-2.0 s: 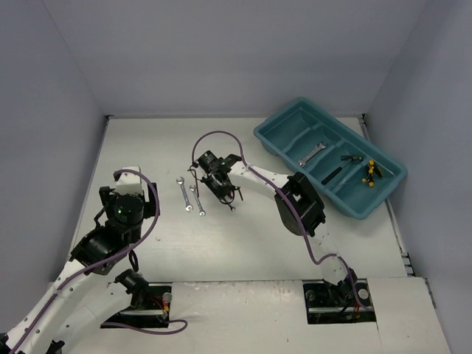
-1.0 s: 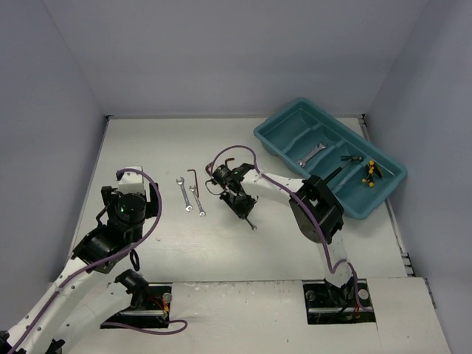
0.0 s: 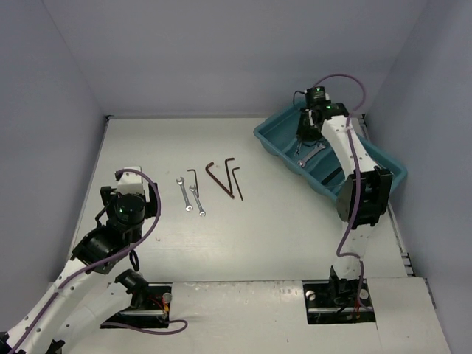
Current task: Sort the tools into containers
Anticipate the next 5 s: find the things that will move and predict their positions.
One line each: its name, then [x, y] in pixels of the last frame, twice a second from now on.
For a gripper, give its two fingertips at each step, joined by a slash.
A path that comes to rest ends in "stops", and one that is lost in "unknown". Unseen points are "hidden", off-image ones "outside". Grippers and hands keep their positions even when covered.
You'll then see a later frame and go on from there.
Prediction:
small silver wrench: [300, 142] [305, 153] [306, 155] [306, 155] hidden hidden hidden [306, 155] [306, 155] [306, 155] hidden
large silver wrench: [184, 194] [184, 194] [184, 194] [184, 194] [184, 194] [184, 194] [184, 192] [193, 161] [198, 158] [207, 158] [283, 143]
robot's left gripper: [124, 197]/[150, 195] [130, 197]/[156, 196] [160, 190]/[179, 187] [178, 188]/[190, 185] [179, 194]/[187, 192] [183, 193]/[184, 192] [183, 191]/[183, 190] [193, 158]/[193, 158] [196, 153]/[197, 152] [198, 158]/[201, 156] [163, 174]/[183, 167]
robot's right gripper: [299, 140]/[299, 140] [304, 147]/[308, 149] [302, 129]/[310, 131] [302, 153]/[311, 153] [303, 158]/[313, 158] [298, 161]/[307, 161] [261, 169]/[275, 167] [212, 180]/[225, 173] [196, 174]/[206, 168] [204, 166]/[204, 166] [274, 143]/[274, 143]

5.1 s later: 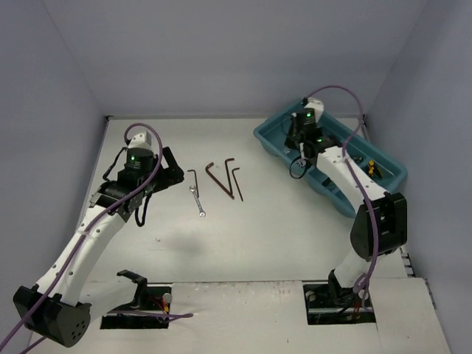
large silver wrench: [298, 140] [308, 151] [310, 154] [310, 154] hidden hidden hidden [310, 154] stops
medium silver wrench: [198, 201] [198, 201] [198, 201] [198, 201] [187, 199] [183, 199] [188, 188] [193, 175] [195, 170] [223, 161] [296, 149]
robot's left gripper: [160, 179]/[181, 171] [163, 202]/[184, 194] [185, 203]/[200, 197] [195, 201]/[200, 199] [185, 199]/[188, 198] [181, 198]/[184, 198] [183, 196]/[183, 196] [193, 171]/[193, 171] [194, 166]/[194, 166] [191, 171]/[195, 169] [151, 186]/[175, 180]
robot's right gripper: [288, 140]/[288, 140] [304, 151]/[305, 151] [304, 138]/[313, 143] [308, 139]/[319, 143] [290, 150]/[303, 153] [271, 157]/[285, 159] [247, 170]/[260, 169] [200, 186]/[214, 181] [189, 183]/[198, 179] [207, 176]/[207, 176] [299, 140]/[299, 140]

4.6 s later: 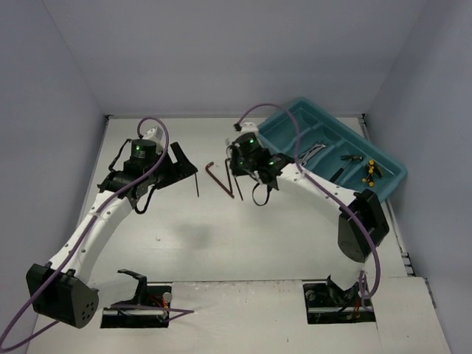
medium silver wrench: [233, 157] [319, 146] [314, 150] stops
thin brown hex key: [237, 182] [237, 182] [237, 182] [237, 182] [236, 183] [233, 184] [233, 184] [233, 184] [235, 184] [245, 167] [270, 135]
robot's left gripper: [179, 177]/[194, 170] [143, 196]/[168, 191] [140, 199]/[165, 195] [142, 195]/[167, 192] stops
robot's right gripper: [232, 166]/[232, 166] [316, 141]/[316, 141] [305, 144]/[314, 148] [250, 154]/[258, 153] [237, 181]/[243, 178] [235, 181]/[241, 180] [234, 180]/[240, 179] [232, 180]/[238, 179] [234, 182]/[237, 182] [243, 176]/[243, 176] [286, 109]/[286, 109]

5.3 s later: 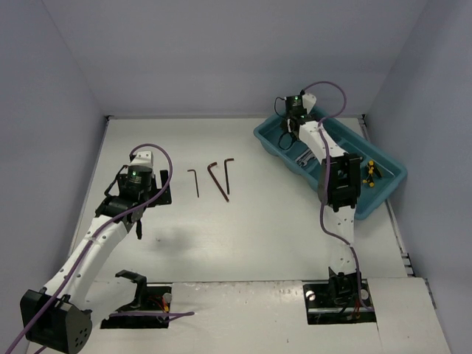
medium brown hex key: [227, 174] [227, 174] [227, 174] [229, 172] [237, 166] [256, 141] [241, 168] [237, 173] [237, 174] [236, 181] [236, 184]
robot's right gripper: [285, 128]/[286, 128] [273, 122]/[281, 124] [225, 165]/[232, 164] [224, 176]/[227, 176] [233, 170]/[233, 170] [276, 114]/[276, 114] [267, 132]/[267, 132] [240, 159]/[248, 155] [237, 176]/[244, 172] [239, 193]/[245, 189] [236, 188]/[242, 184]

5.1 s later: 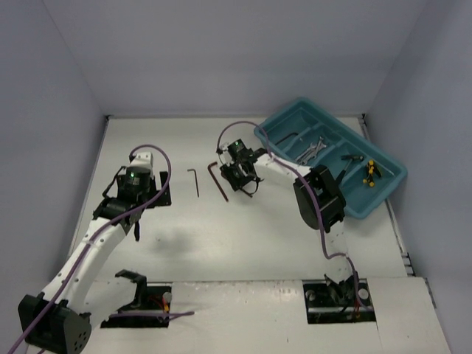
medium brown hex key: [236, 184] [236, 184] [239, 180] [265, 126] [289, 133] [285, 136] stops
large brown hex key: [217, 181] [217, 181] [217, 181] [217, 181] [217, 181] [217, 181] [217, 181] [217, 181] [220, 183] [236, 197] [228, 197]
robot's right gripper: [236, 188]/[242, 184] [235, 187]/[238, 184] [240, 183]/[240, 183] [266, 118]/[266, 118] [285, 130]/[285, 131] [276, 124]/[283, 125] [225, 160]/[234, 156] [220, 189]/[227, 185] [225, 194]/[226, 193] [242, 211]/[244, 210] [228, 203]/[232, 201]

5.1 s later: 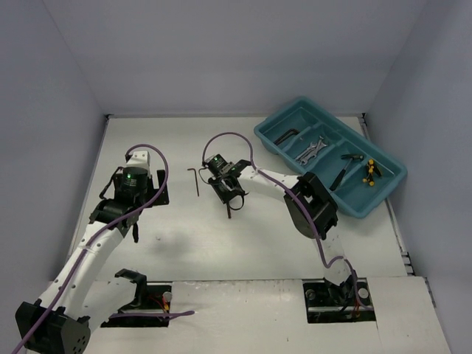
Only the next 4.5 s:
large brown hex key: [226, 197] [231, 182] [280, 118] [287, 131] [290, 135] stops
small brown hex key: [195, 181] [195, 181] [195, 181] [195, 181] [195, 181] [195, 181] [195, 181] hidden hidden [235, 212]
robot's right gripper: [227, 201]/[230, 199] [233, 185]/[234, 185] [291, 109]/[291, 109] [278, 133]/[283, 136] [254, 121]/[261, 121] [209, 172]/[215, 170] [196, 191]/[202, 188] [205, 191]/[205, 191] [240, 220]/[242, 219] [234, 210]/[236, 208]

